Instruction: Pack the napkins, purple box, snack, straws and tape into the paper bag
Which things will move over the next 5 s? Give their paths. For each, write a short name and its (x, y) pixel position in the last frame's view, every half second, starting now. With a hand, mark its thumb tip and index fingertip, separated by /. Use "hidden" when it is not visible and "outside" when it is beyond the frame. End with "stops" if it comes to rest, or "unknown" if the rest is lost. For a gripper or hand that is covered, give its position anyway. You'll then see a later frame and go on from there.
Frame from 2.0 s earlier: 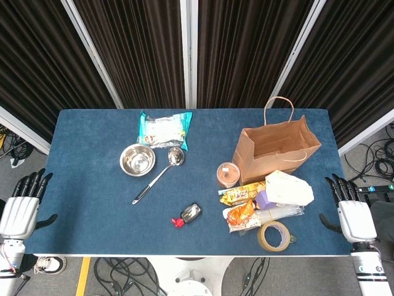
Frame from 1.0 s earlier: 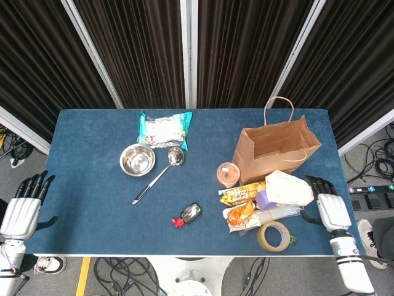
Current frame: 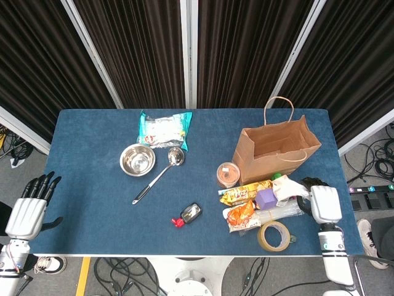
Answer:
white napkin pack: (290, 189) (292, 201) (288, 157) (277, 123) (275, 135) (269, 151) (268, 155) stops
left robot hand: (62, 218)/(60, 177) (65, 217)/(63, 176) (63, 210)/(59, 168) (60, 209)/(55, 167) (61, 209)/(56, 168) (62, 209)/(58, 167) (65, 211)/(61, 169) (66, 213)/(64, 171) (63, 212)/(61, 171) stops
right robot hand: (298, 197)/(301, 181) (305, 220)/(302, 195) (301, 178)/(301, 151) (288, 133)/(289, 115) (286, 137)/(288, 112) (281, 140)/(285, 102) (265, 188)/(256, 153) (279, 213)/(267, 186) (276, 214)/(267, 187) (268, 212)/(260, 184) (268, 210)/(263, 188)

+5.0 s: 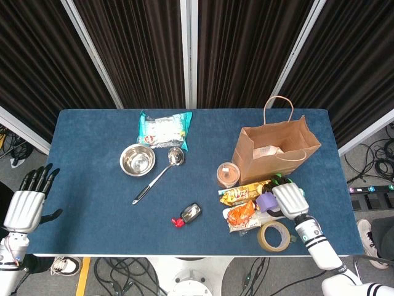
purple box: (267, 202) (266, 200) (250, 184) (290, 123) (292, 124) (277, 141) hidden hidden hidden hidden hidden
right robot hand: (268, 210)/(263, 188) (266, 208)/(262, 187) (253, 199)/(246, 173) (286, 139)/(291, 112) (288, 135)/(293, 112) (285, 142)/(288, 113) (267, 136)/(270, 102) (230, 195)/(212, 170) (249, 217)/(228, 191) (247, 223)/(227, 197) (246, 225)/(225, 201)

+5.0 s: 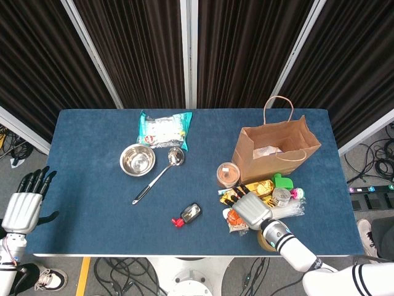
orange snack packet: (243, 216) (243, 216) (239, 213) (223, 198) (240, 143) (289, 124) (283, 138) (268, 155) stops
left robot hand: (58, 212)/(56, 171) (59, 216)/(58, 176) (59, 216)/(57, 176) (62, 216)/(61, 175) (67, 218)/(67, 177) (69, 220)/(71, 179) (68, 219)/(70, 179) (68, 218)/(69, 178) (69, 219)/(71, 178) stops
right robot hand: (246, 225)/(225, 201) (244, 224)/(230, 203) (242, 220)/(231, 202) (231, 204)/(220, 186) (252, 158)/(245, 136) (298, 139)/(296, 115) (295, 143)/(294, 120) (288, 136)/(297, 105) (252, 188)/(242, 162) (275, 209)/(265, 182) (286, 210)/(281, 181)

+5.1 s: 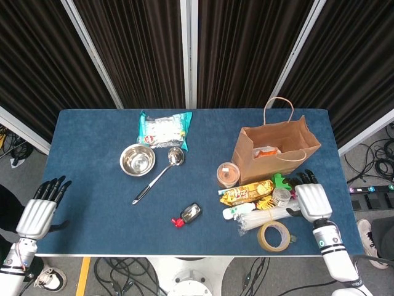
left robot hand: (69, 221)/(71, 181) (68, 221)/(69, 181) (66, 221)/(67, 181) stops
right robot hand: (287, 209)/(283, 181) (286, 208)/(283, 181) (283, 210)/(280, 183) (280, 209)/(277, 183) (278, 207)/(276, 181) (279, 205)/(277, 179) (282, 202)/(280, 176) (283, 203)/(282, 179) (284, 203)/(282, 179) (283, 204)/(281, 180) (283, 209)/(280, 183)

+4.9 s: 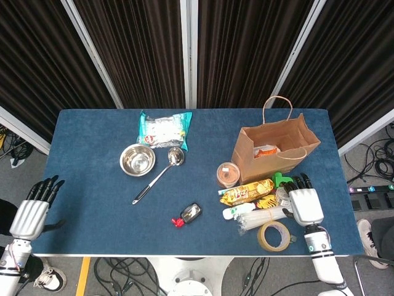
small clear round container: (284, 196) (284, 196) (284, 195) (285, 192) (285, 192) (282, 193) (270, 187) (273, 156) (293, 134) hidden hidden
right robot hand: (283, 209)/(280, 184) (283, 208)/(280, 183) (281, 205)/(279, 181) (283, 201)/(282, 180) (283, 201)/(282, 182) (280, 202)/(278, 184) (269, 199)/(266, 180) (271, 169)/(271, 149) (289, 145)/(291, 125) (286, 150)/(288, 124) (270, 140)/(275, 114)

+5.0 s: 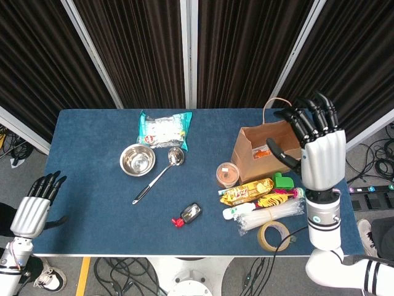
bundle of clear straws: (270, 215) (270, 215) (270, 215) (270, 215) (270, 215) (270, 215) (269, 214) (265, 212) (238, 207) (245, 151) (275, 132)
right robot hand: (268, 139)/(275, 113) (270, 195)/(264, 171) (286, 220)/(275, 196) (292, 223)/(280, 199) (288, 222)/(275, 200) (285, 219)/(273, 199) (284, 217)/(275, 200) (283, 216)/(276, 200) (257, 210)/(247, 191) (264, 160)/(261, 139) (302, 141)/(291, 112)

